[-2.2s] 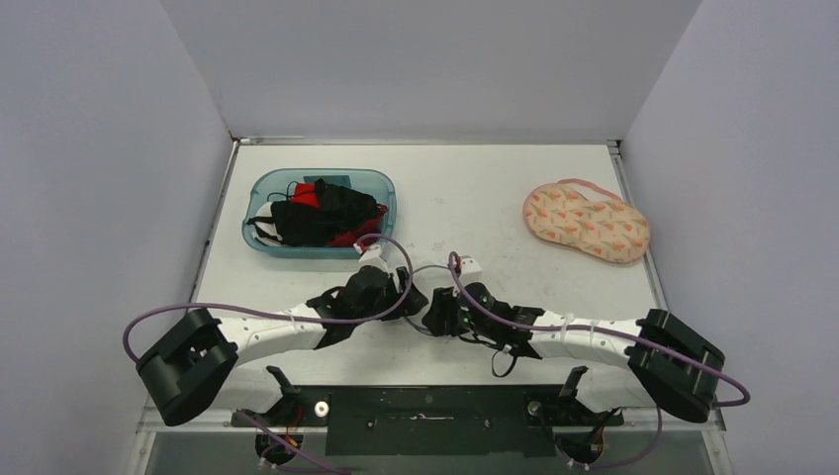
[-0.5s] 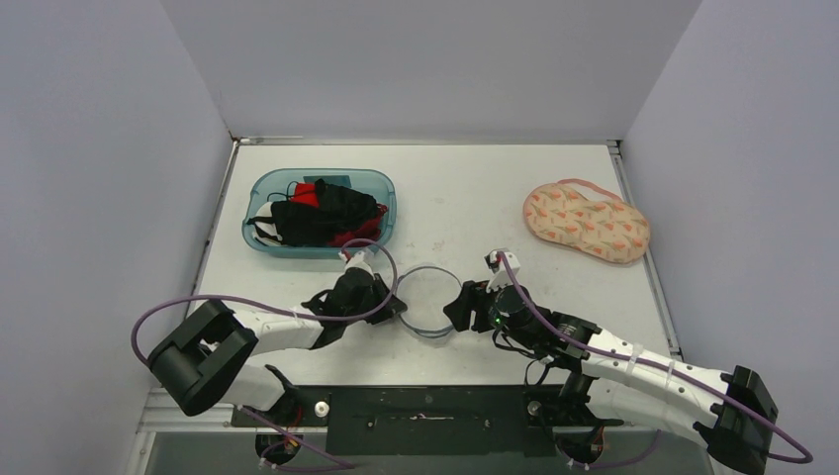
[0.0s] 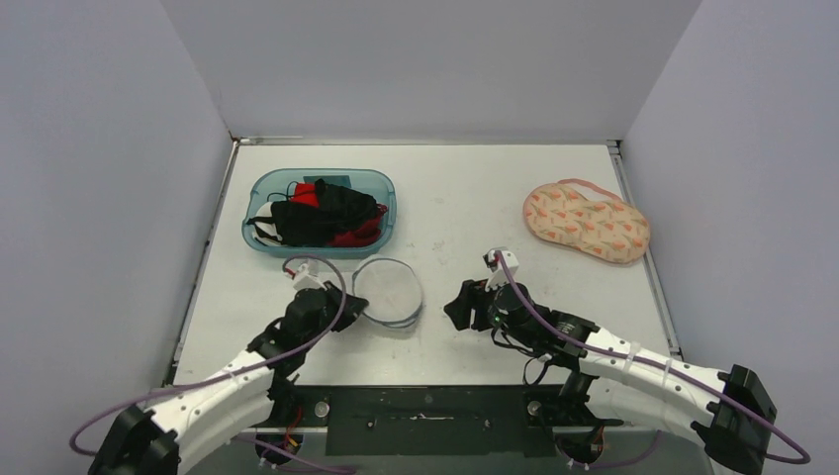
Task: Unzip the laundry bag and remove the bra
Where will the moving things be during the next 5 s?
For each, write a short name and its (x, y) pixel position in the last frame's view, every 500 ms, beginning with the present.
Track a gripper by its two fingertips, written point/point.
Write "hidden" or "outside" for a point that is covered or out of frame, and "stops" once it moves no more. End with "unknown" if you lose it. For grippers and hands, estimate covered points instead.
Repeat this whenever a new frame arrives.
round white mesh laundry bag: (388, 293) (329, 291) (306, 291) stops
peach patterned laundry bag: (586, 222) (586, 222) (586, 222) (586, 222) (586, 222) (586, 222) (586, 222) (544, 225) (483, 252) (451, 282) (458, 280)
robot's left gripper: (366, 302)/(366, 301) (314, 314)/(314, 313) (291, 323)/(294, 313) (291, 335)/(304, 302) (325, 279)/(350, 257) (384, 270)/(412, 266) (377, 293)/(403, 288) (375, 291)/(401, 285) (357, 285)/(384, 278) (374, 299)/(402, 295) (402, 328)/(432, 335)
robot's right gripper: (447, 306)/(466, 302) (443, 308)/(461, 303) (447, 306)/(465, 301) (448, 304)/(466, 299) (481, 255)/(504, 261) (547, 235)/(565, 263) (563, 225)/(569, 253) (552, 236)/(553, 237) (485, 261)/(485, 262) (451, 299)/(478, 302) (511, 248)/(535, 263)

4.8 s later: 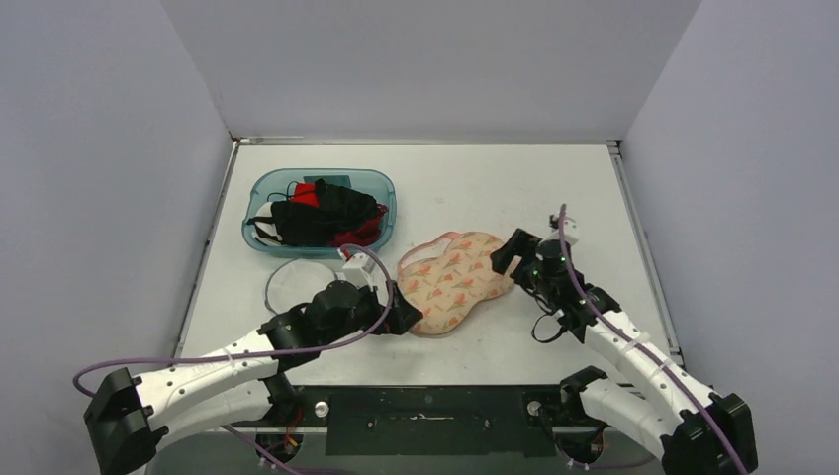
peach patterned laundry bag: (455, 281) (463, 277) (473, 272) (479, 270) (480, 270) (477, 270) (475, 269) (470, 266) (465, 264) (463, 263) (458, 260)
robot's left gripper: (393, 312)/(422, 315) (420, 335)/(446, 346) (420, 322)/(435, 325) (419, 269)/(440, 268) (409, 284)/(443, 282) (416, 306)/(441, 298) (436, 305)/(456, 297) (448, 312)/(465, 301) (460, 299)/(469, 286) (461, 290)/(461, 290) (457, 278)/(457, 278)
robot's right gripper: (492, 256)/(519, 267) (498, 245)/(518, 259) (511, 276)/(519, 282) (503, 301)/(522, 314) (513, 275)/(538, 290) (534, 269)/(555, 289) (514, 293)/(522, 303) (509, 293)/(510, 296) (504, 291)/(504, 293) (497, 291)/(499, 296) (479, 278)/(501, 282)

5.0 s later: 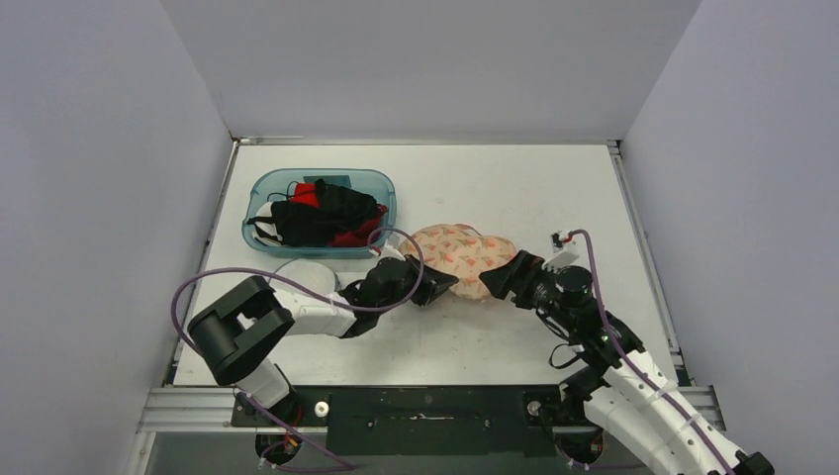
robot's left gripper: (457, 279)/(457, 279) (440, 278)/(440, 278) (442, 259)/(442, 259) (435, 247)/(435, 247) (433, 250)/(433, 250) (434, 254)/(434, 254) (433, 259)/(433, 259) (434, 259)/(434, 259) (436, 259)/(436, 259) (437, 260)/(437, 260) (461, 258)/(461, 258)
robot's right gripper: (481, 275)/(503, 282) (464, 298)/(493, 295) (475, 288)/(497, 287) (468, 289)/(488, 287) (475, 277)/(493, 279) (458, 291)/(474, 288) (454, 291)/(467, 288) (457, 289)/(464, 287) (460, 288)/(463, 287) (466, 287)/(466, 287) (495, 288)/(495, 288)

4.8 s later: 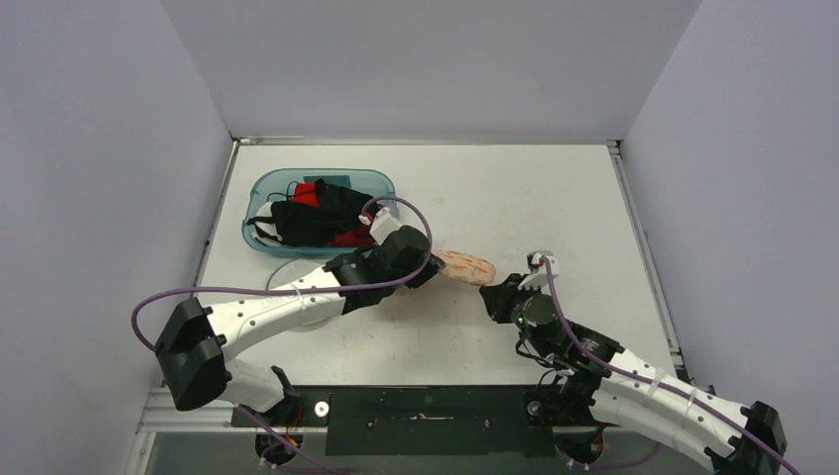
peach patterned laundry bag: (458, 266) (488, 261) (493, 254) (479, 255) (476, 259) (474, 260) (473, 260) (480, 264) stops
robot's left gripper: (442, 262)/(442, 262) (494, 249)/(494, 249) (455, 266)/(482, 264) (438, 312)/(462, 298) (446, 305)/(460, 292) (457, 297)/(457, 297) (451, 297)/(451, 297) (445, 285)/(445, 285) (413, 281)/(446, 279) (410, 312)/(438, 302) (436, 307)/(447, 299)
robot's right gripper: (483, 288)/(483, 288) (504, 290)/(504, 290) (492, 304)/(492, 304) (470, 309)/(470, 309) (462, 317)/(462, 317) (461, 318)/(461, 318) (484, 317)/(484, 317) (466, 327)/(466, 327) (455, 323)/(455, 323) (445, 319)/(446, 319) (436, 322)/(436, 322)

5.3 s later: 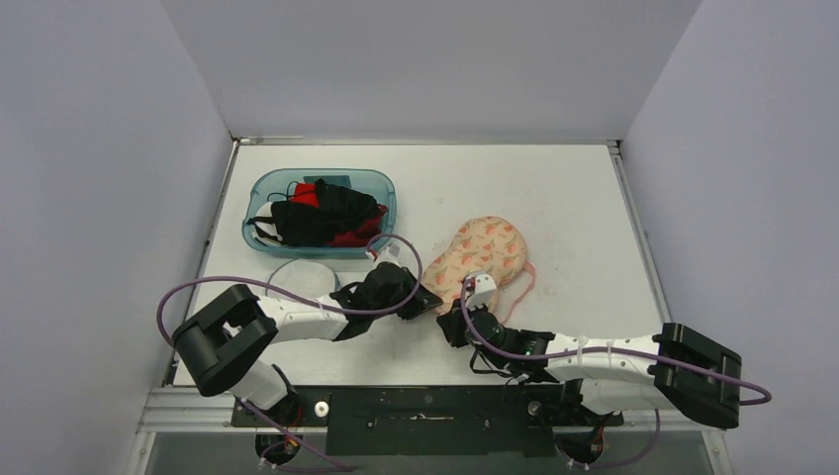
peach patterned laundry bag: (477, 269) (478, 268) (489, 280) (477, 283) (472, 285) (471, 285) (476, 287) (486, 295) (480, 297) (475, 298) (471, 296)
robot's left gripper: (441, 301)/(441, 301) (439, 300)/(439, 300) (432, 281)/(443, 279) (393, 316)/(419, 302) (410, 312)/(425, 299) (417, 301)/(417, 301) (419, 292)/(419, 292) (408, 275)/(434, 265) (404, 315)/(429, 299) (423, 305)/(431, 300) (425, 296)/(425, 296)
robot's right gripper: (438, 318)/(439, 318) (463, 320)/(463, 320) (456, 327)/(456, 327) (429, 319)/(429, 319) (421, 324)/(422, 324) (429, 322)/(429, 322) (457, 318)/(458, 318) (454, 323)/(455, 323) (433, 321)/(433, 321) (430, 321)/(430, 321) (442, 320)/(443, 320)

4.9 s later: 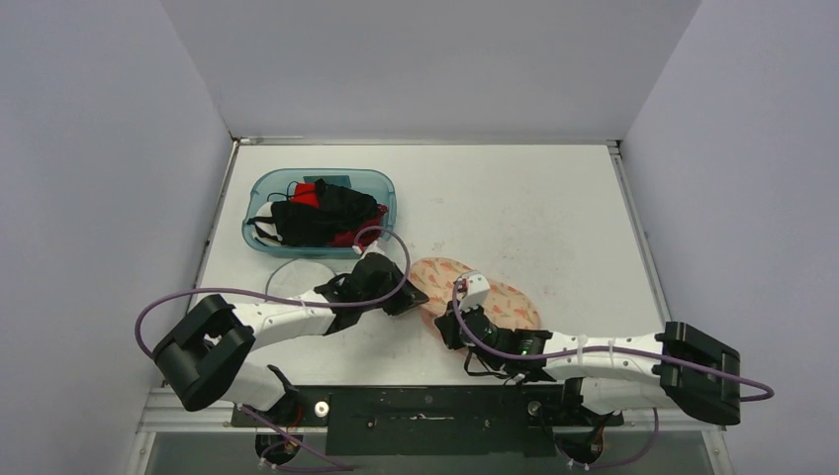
peach patterned laundry bag: (473, 298) (463, 291) (463, 287) (455, 282) (449, 280) (444, 282) (445, 279) (450, 273) (446, 268) (438, 264) (433, 266)
robot's left gripper: (426, 297)/(426, 297) (416, 287)/(416, 287) (409, 282)/(419, 275) (389, 295)/(415, 280) (417, 319)/(444, 303) (435, 300)/(438, 297) (433, 292)/(433, 292) (438, 285)/(438, 285) (424, 288)/(450, 277) (417, 323)/(444, 309) (413, 314)/(429, 302)
robot's right gripper: (437, 320)/(437, 320) (462, 321)/(462, 321) (473, 323)/(474, 323) (461, 326)/(462, 326) (441, 324)/(441, 324) (441, 321)/(441, 321) (456, 323)/(457, 323) (482, 323)/(482, 323) (479, 325)/(479, 325) (440, 323)/(440, 323) (424, 325)/(424, 325)

